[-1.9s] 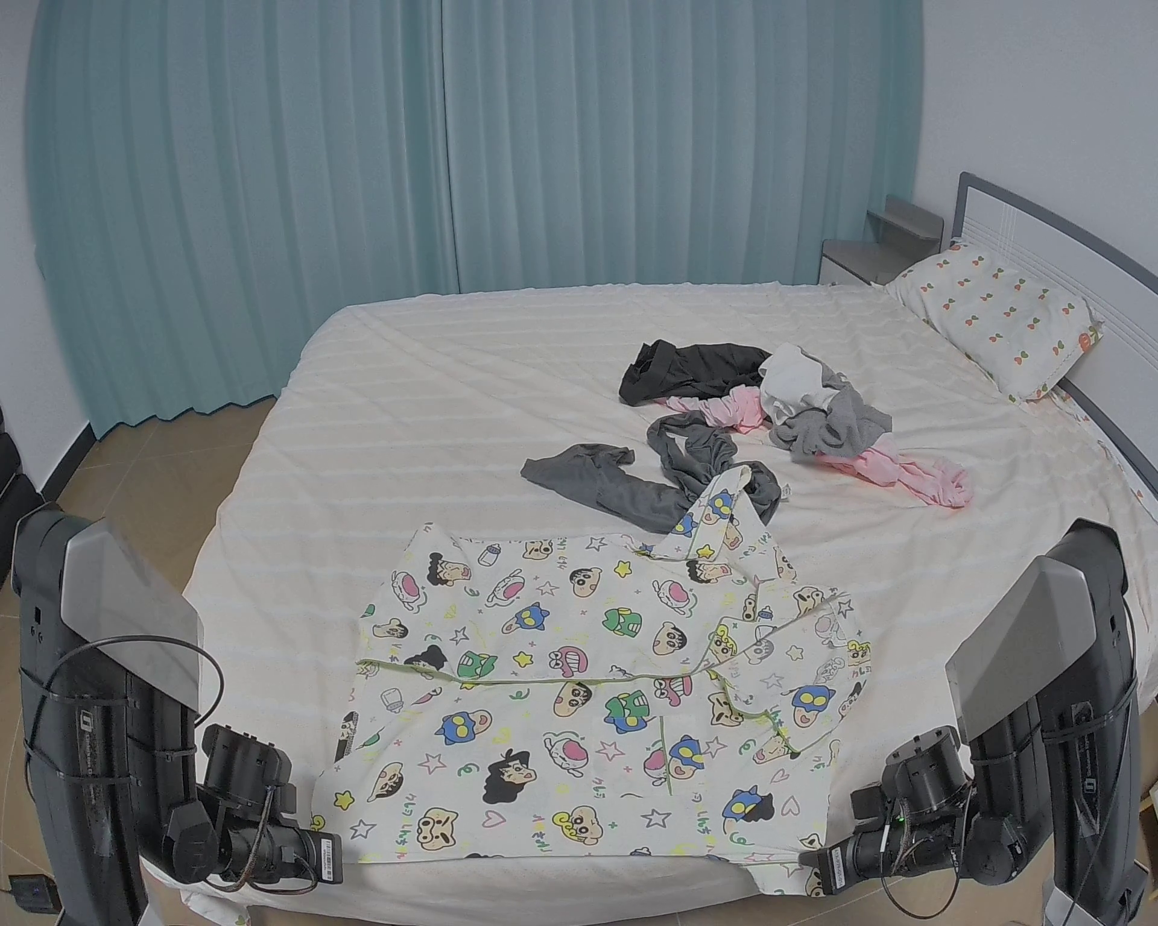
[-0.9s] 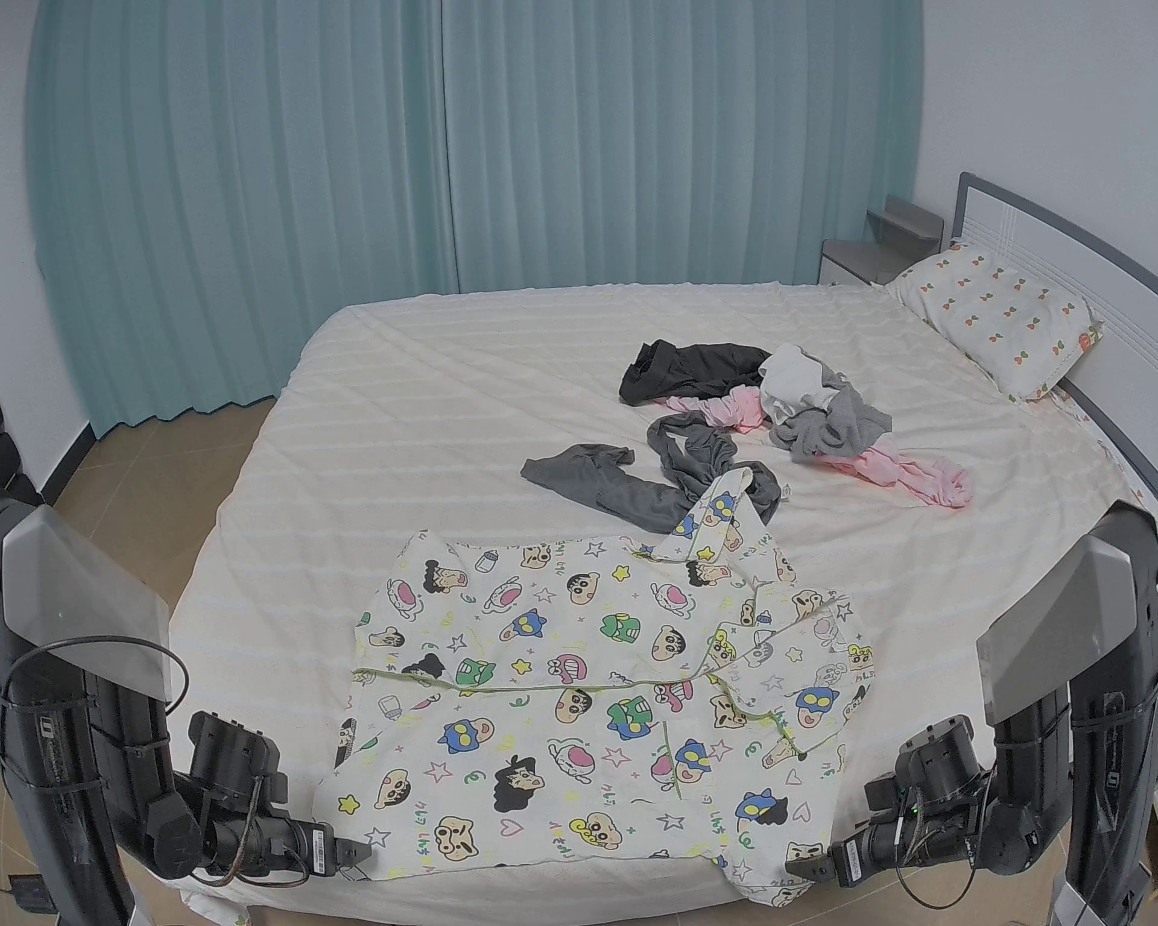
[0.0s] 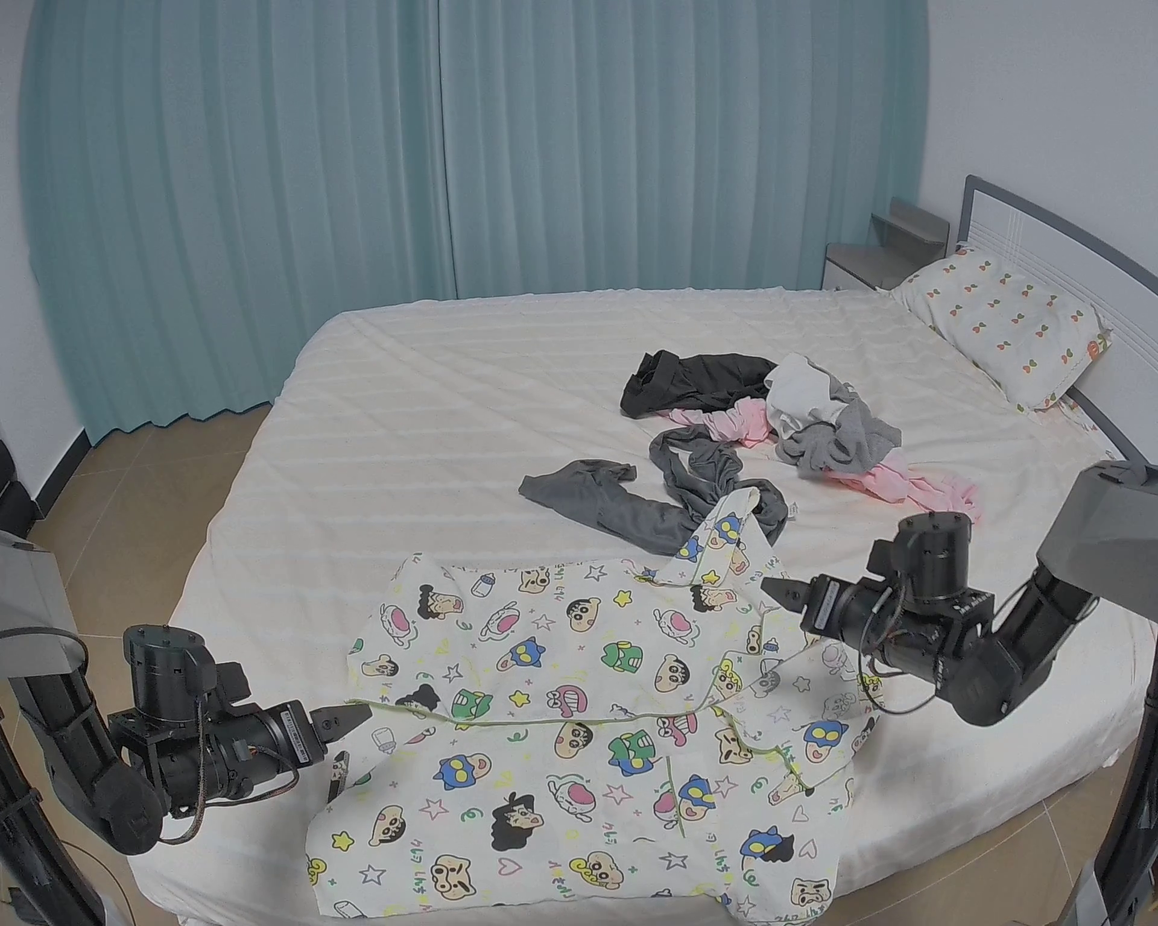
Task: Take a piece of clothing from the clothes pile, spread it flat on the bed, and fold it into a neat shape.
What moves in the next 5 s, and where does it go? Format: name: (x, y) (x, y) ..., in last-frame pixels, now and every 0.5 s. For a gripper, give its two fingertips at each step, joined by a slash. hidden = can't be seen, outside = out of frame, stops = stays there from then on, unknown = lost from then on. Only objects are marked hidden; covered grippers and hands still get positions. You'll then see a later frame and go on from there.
white cartoon-print pajama shirt: (597, 731) (595, 780) stops
robot's left gripper: (300, 733)/(366, 711) (303, 727)/(369, 704) (307, 738)/(373, 716) (307, 746)/(372, 722) (306, 747)/(371, 723) (306, 747)/(371, 723) (308, 752)/(373, 728) (308, 756)/(373, 732) (312, 749)/(376, 724) (321, 768)/(391, 760) (333, 776)/(402, 767)
robot's right gripper: (762, 573)/(828, 596) (697, 573)/(755, 615) (678, 577)/(733, 619) (673, 483)/(719, 536) (681, 546)/(739, 586) (669, 593)/(731, 627) (633, 539)/(684, 591) (637, 497)/(683, 555) (691, 589)/(753, 636) (719, 640)/(779, 678) (725, 660)/(786, 695)

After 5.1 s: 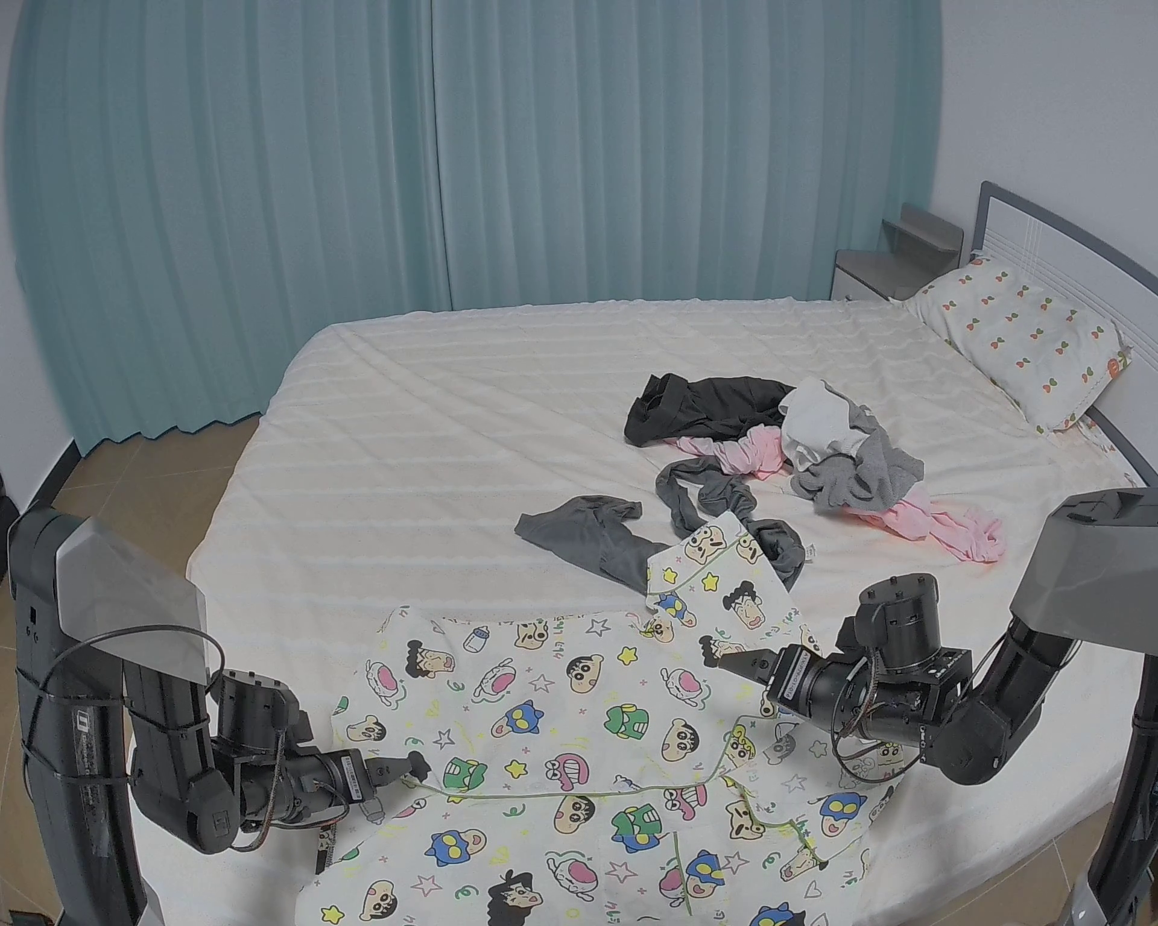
robot's left gripper: (337, 778)/(406, 765) (350, 768)/(417, 738) (343, 766)/(408, 732) (353, 756)/(356, 754) (342, 778)/(345, 777) (307, 791)/(384, 770) (331, 690)/(396, 657) (355, 631)/(408, 590) (384, 632)/(390, 628) (367, 608)/(370, 607) (368, 610)/(371, 608)

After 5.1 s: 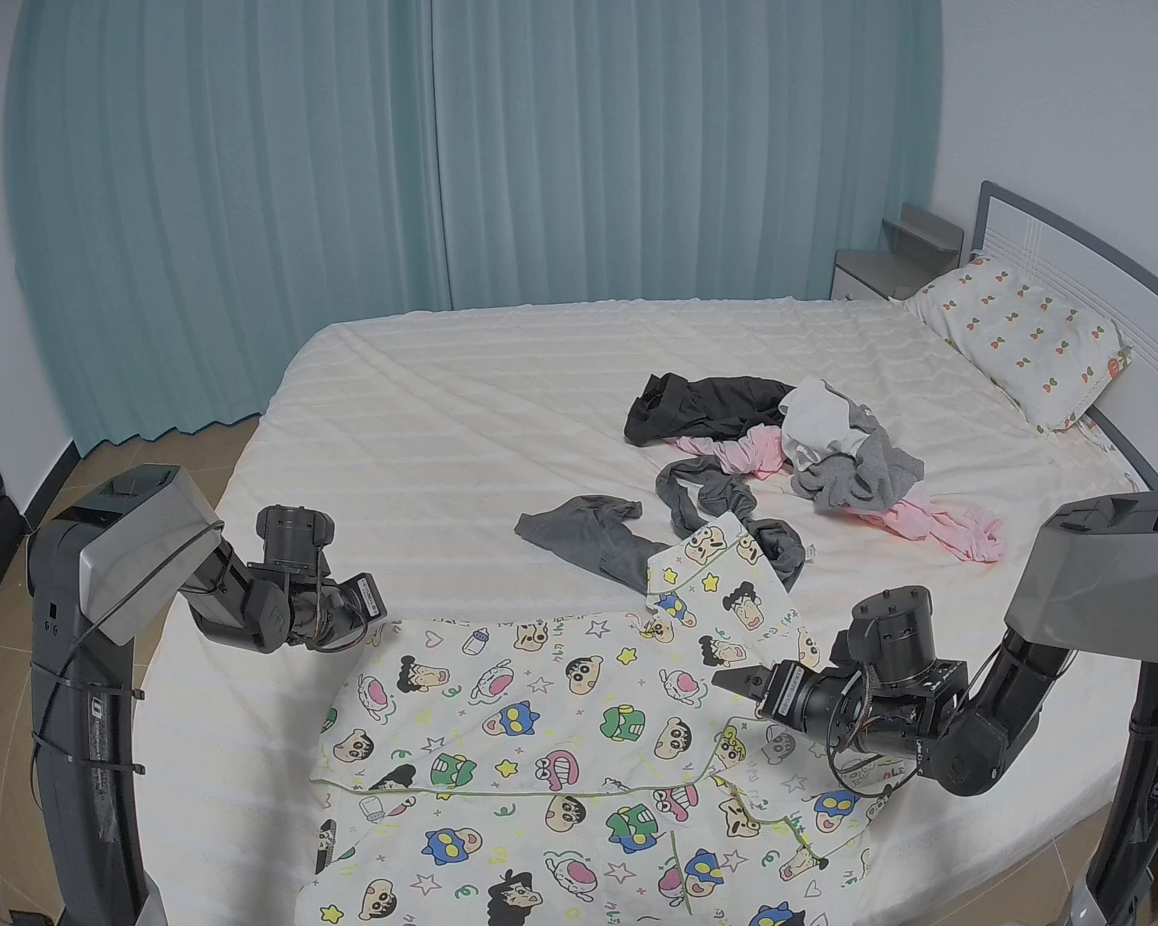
white cartoon-print pajama shirt: (590, 787) (590, 787) (590, 787) (590, 787) (591, 767) (592, 748) (594, 728) (598, 705) (601, 682) (603, 673) (603, 673)
robot's left gripper: (366, 617)/(379, 611) (354, 651)/(414, 621) (378, 631)/(381, 630) (353, 588)/(356, 586) (361, 603)/(364, 602) (347, 678)/(350, 676) (339, 740)/(342, 738) (340, 781)/(342, 780) (296, 802)/(360, 797) (309, 818)/(384, 828) (322, 825)/(398, 838)
robot's right gripper: (718, 677)/(781, 710) (718, 678)/(781, 711) (718, 680)/(781, 712) (718, 680)/(781, 712) (721, 676)/(784, 709) (733, 705)/(803, 721) (747, 767)/(818, 767) (751, 793)/(822, 788) stops

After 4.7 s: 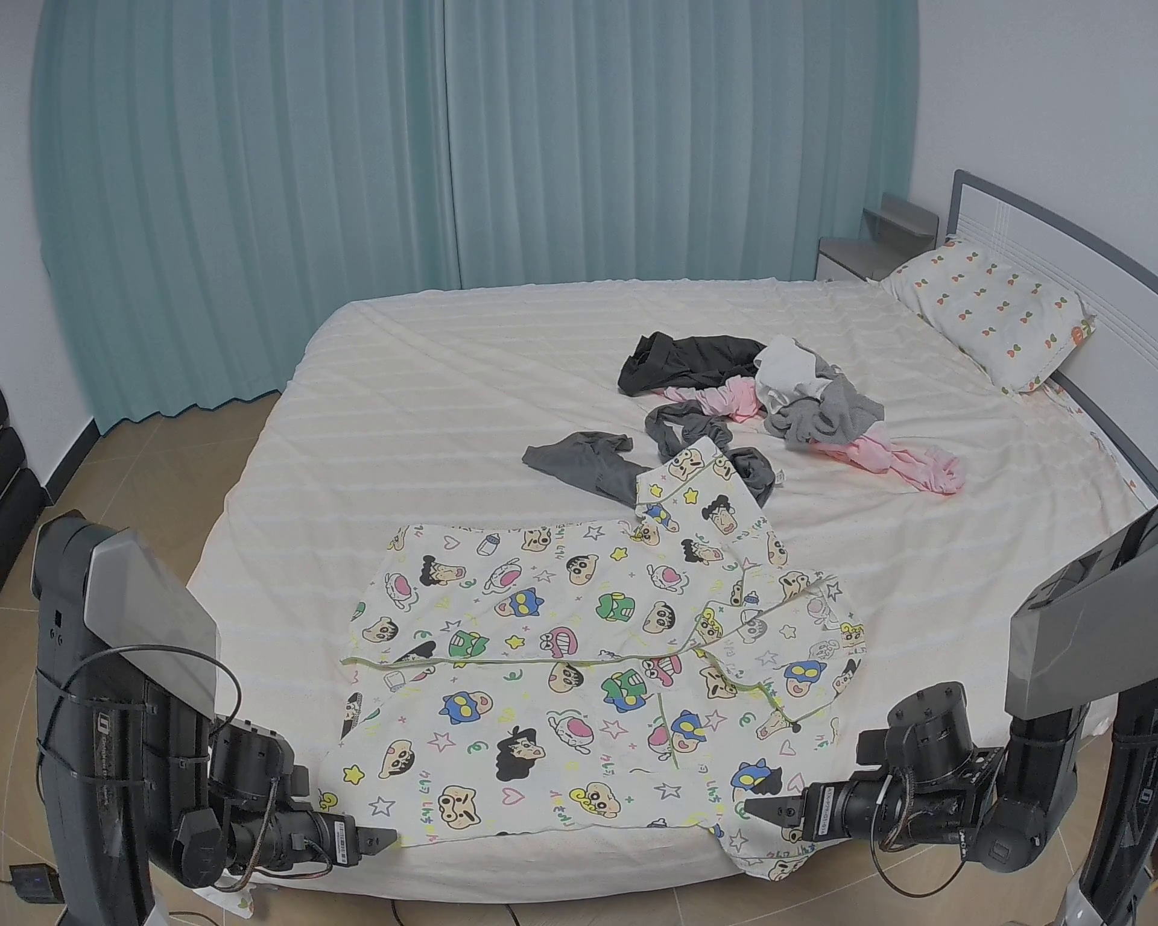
robot's left gripper: (315, 824)/(390, 836) (341, 829)/(379, 835) (360, 825)/(364, 825) (361, 823)/(365, 823) (361, 823)/(364, 823) (361, 823)/(365, 823) (362, 806)/(365, 806) (360, 788)/(363, 787) (329, 810)/(396, 813) (339, 807)/(401, 816) (367, 825)/(370, 825)
robot's right gripper: (750, 801)/(821, 796) (744, 791)/(814, 785) (756, 812)/(825, 802) (768, 830)/(836, 813) (743, 820)/(811, 803) (772, 812)/(775, 811) (781, 811)/(784, 811) (797, 800)/(799, 800) stops

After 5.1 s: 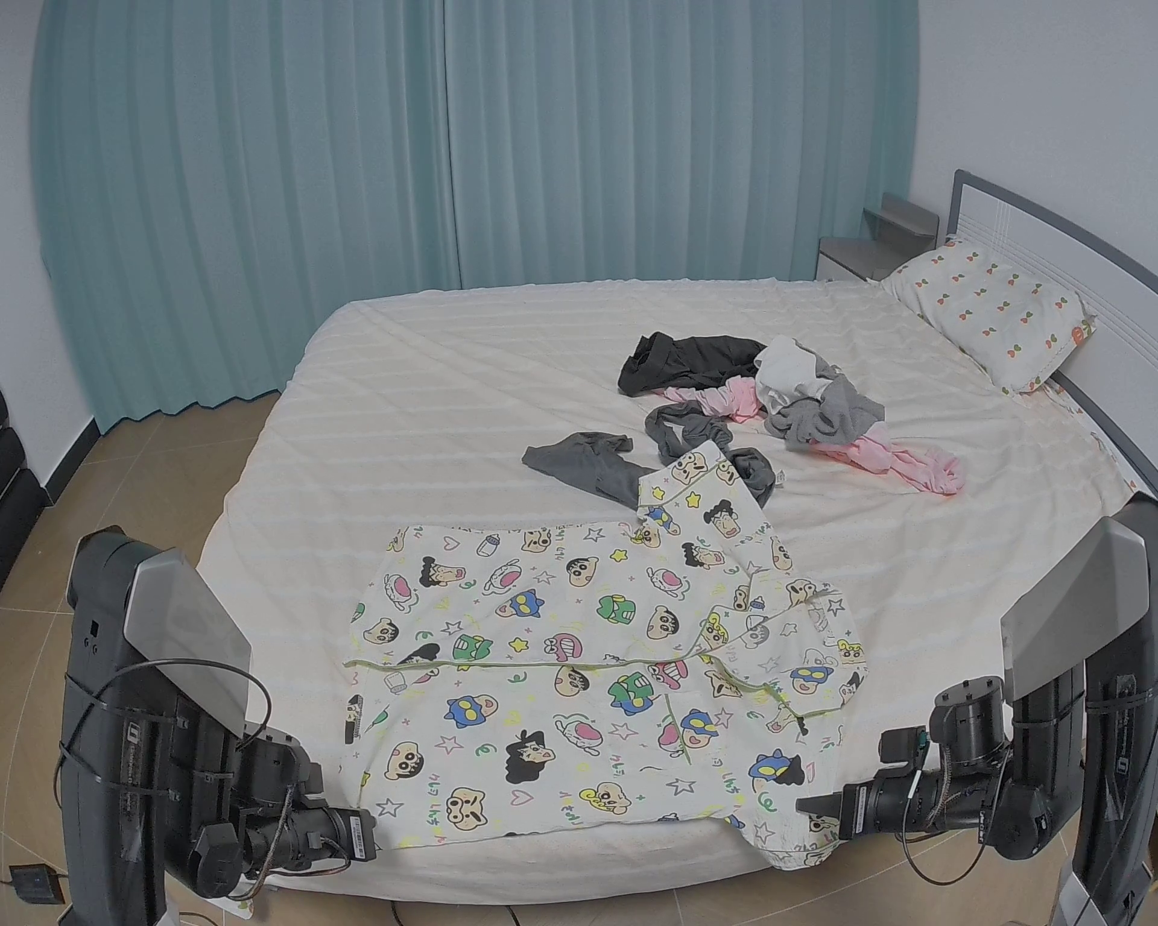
white cartoon-print pajama shirt: (606, 675) (608, 671) (609, 680) (610, 697) (611, 701) (614, 682) (616, 673) (617, 683) (617, 688) (617, 677) (616, 672)
robot's left gripper: (366, 820)/(369, 820) (356, 805)/(360, 805) (348, 818)/(352, 818) (342, 842)/(345, 843) (339, 842)/(343, 843) (345, 757)/(348, 757) (324, 730)/(328, 729) (315, 765)/(318, 765) (314, 792)/(318, 792) (335, 742)/(338, 742) (354, 717)/(357, 716)
robot's right gripper: (802, 803)/(804, 803) (808, 795)/(810, 794) (816, 820)/(818, 820) (825, 842)/(827, 841) (830, 844)/(833, 843) (840, 776)/(842, 775) (850, 755)/(852, 754) (858, 782)/(861, 781) (861, 805)/(863, 804) (854, 772)/(856, 771) (837, 743)/(839, 743)

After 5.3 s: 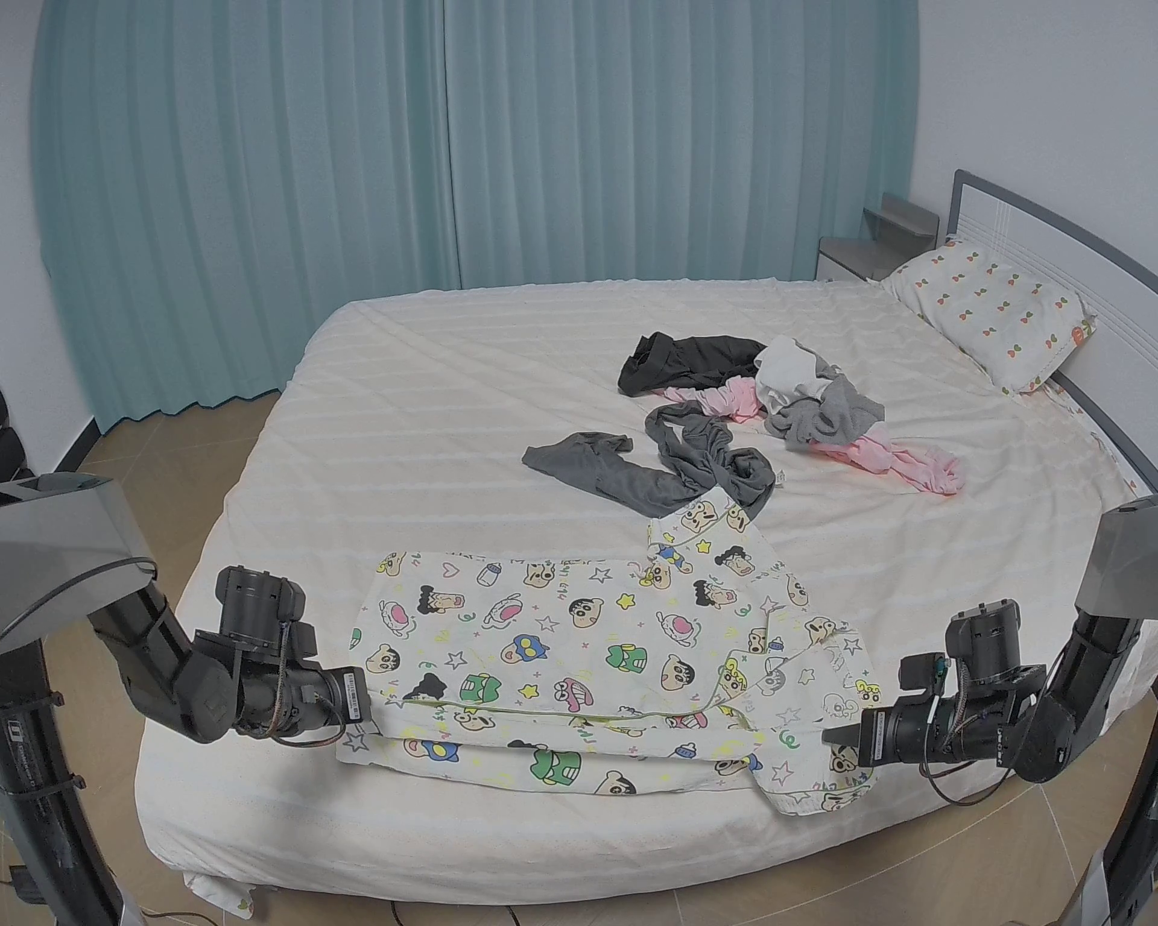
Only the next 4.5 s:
robot's left gripper: (363, 701)/(366, 700) (370, 697)/(388, 692) (336, 687)/(404, 659) (381, 702)/(459, 670) (427, 735)/(508, 704) (406, 695)/(471, 646) (383, 691)/(443, 641) (375, 688)/(433, 637) (383, 680)/(441, 628) (394, 675)/(452, 625)
robot's right gripper: (825, 729)/(827, 729) (806, 698)/(814, 698) (798, 662)/(856, 672) (810, 638)/(863, 659) (740, 666)/(793, 693) (645, 703)/(706, 737) (625, 700)/(689, 743) (628, 702)/(696, 745) (632, 648)/(694, 693) (656, 626)/(713, 673)

